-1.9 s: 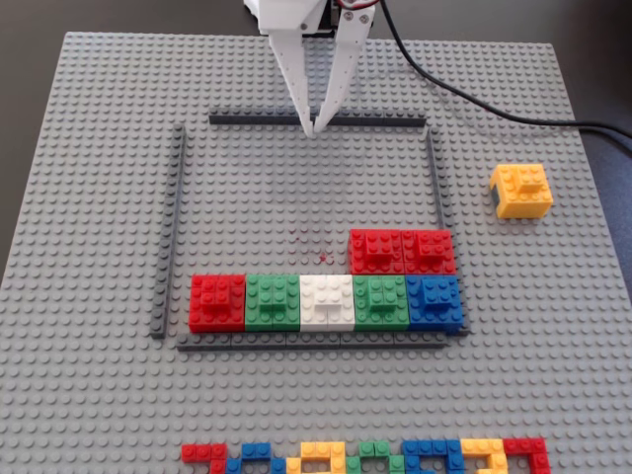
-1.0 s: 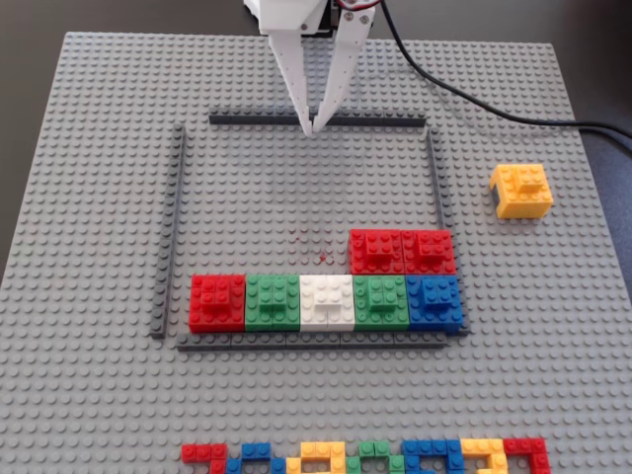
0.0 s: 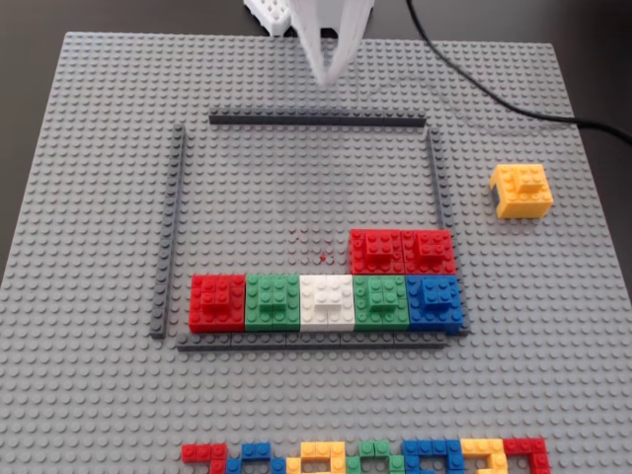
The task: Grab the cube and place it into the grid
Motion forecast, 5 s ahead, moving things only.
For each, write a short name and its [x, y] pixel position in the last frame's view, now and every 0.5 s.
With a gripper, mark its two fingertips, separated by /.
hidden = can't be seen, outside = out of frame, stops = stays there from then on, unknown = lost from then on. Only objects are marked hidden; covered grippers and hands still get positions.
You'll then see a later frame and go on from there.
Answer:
white gripper: [322, 85]/[330, 81] outside outside [516, 63]/[524, 56] [519, 111]/[527, 105] [525, 152]/[556, 149] [519, 165]/[572, 164] [509, 175]/[565, 174] [507, 177]/[562, 175] [515, 175]/[570, 173] [518, 176]/[573, 174]

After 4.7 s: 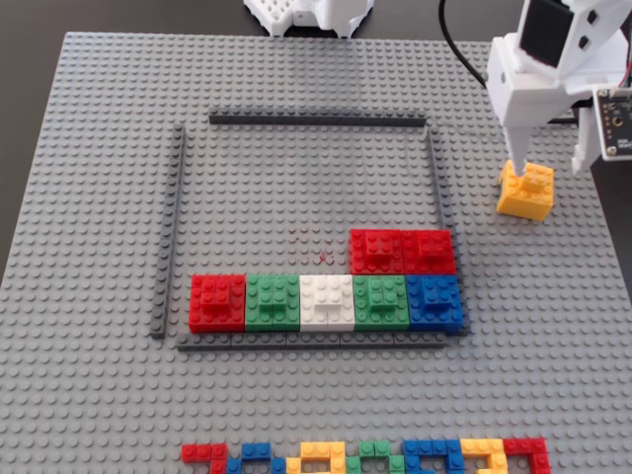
yellow lego cube: [526, 191] [526, 191] [528, 191] [530, 193] [531, 186] [539, 141] [498, 116] [387, 149] [329, 201] [315, 228] [313, 242]
white gripper: [519, 175]/[576, 173] [518, 177]/[572, 175] [519, 179]/[565, 178] [522, 182]/[556, 180] [521, 174]/[553, 172] [526, 128]/[562, 124] [482, 100]/[522, 92] [370, 130]/[410, 128] [311, 183]/[350, 183] [298, 213]/[337, 213] [297, 229]/[336, 230]

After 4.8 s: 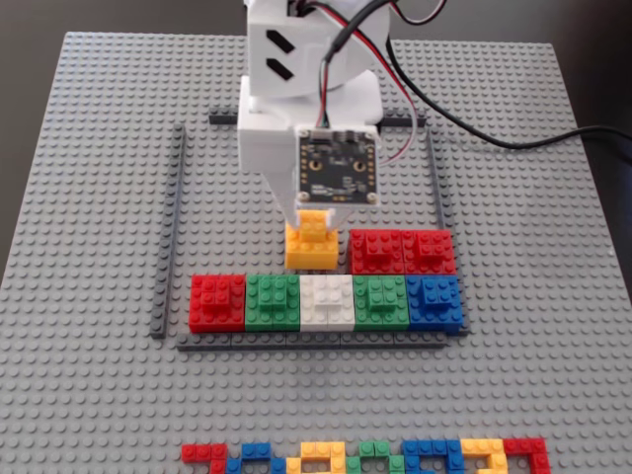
yellow lego cube: [311, 241] [316, 244] [322, 248] [326, 251] stops
white gripper: [294, 226]/[333, 227] [300, 234]/[341, 235] [306, 242]/[350, 242] [310, 247]/[356, 247] [305, 242]/[353, 242] [299, 238]/[351, 238] [318, 129]/[334, 124] [314, 50]/[320, 46] [315, 46]/[324, 42] [315, 71]/[324, 68] [311, 115]/[319, 111]

